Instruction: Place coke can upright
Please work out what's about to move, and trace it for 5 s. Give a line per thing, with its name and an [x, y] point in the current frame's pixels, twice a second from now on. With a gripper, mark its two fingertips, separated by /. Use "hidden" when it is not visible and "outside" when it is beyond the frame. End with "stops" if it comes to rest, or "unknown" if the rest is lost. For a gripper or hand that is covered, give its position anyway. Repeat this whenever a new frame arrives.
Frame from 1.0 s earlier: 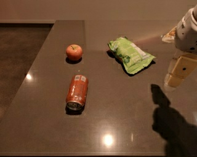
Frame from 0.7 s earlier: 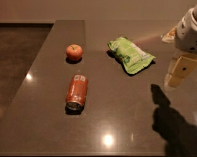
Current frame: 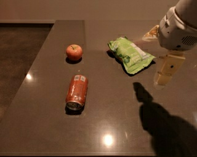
red coke can: [77, 92] [77, 92] [77, 92] [77, 92] [77, 92] [77, 92] [77, 92] [78, 92] [80, 91] [83, 84] [86, 72]
robot gripper: [143, 39]/[158, 88] [112, 43]/[139, 92] [83, 54]/[122, 101] [60, 75]/[108, 111] [49, 88]/[102, 116] [51, 91]/[102, 114] [54, 94]/[99, 112] [60, 97]/[95, 110] [68, 99]/[90, 108] [69, 89]/[89, 101] [70, 75]/[88, 89]

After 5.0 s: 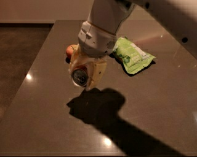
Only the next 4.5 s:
red coke can: [86, 72] [91, 70] [94, 75] [96, 81] [98, 87] [99, 92] [97, 94] [95, 95] stops
robot gripper: [70, 75]/[88, 89] [75, 63]/[88, 81] [80, 63]/[88, 81] [85, 68]/[90, 85] [89, 72]/[92, 90] [92, 76]/[93, 94] [90, 78]/[92, 96] [88, 78]/[90, 97] [87, 78]/[88, 97] [86, 76]/[88, 98]

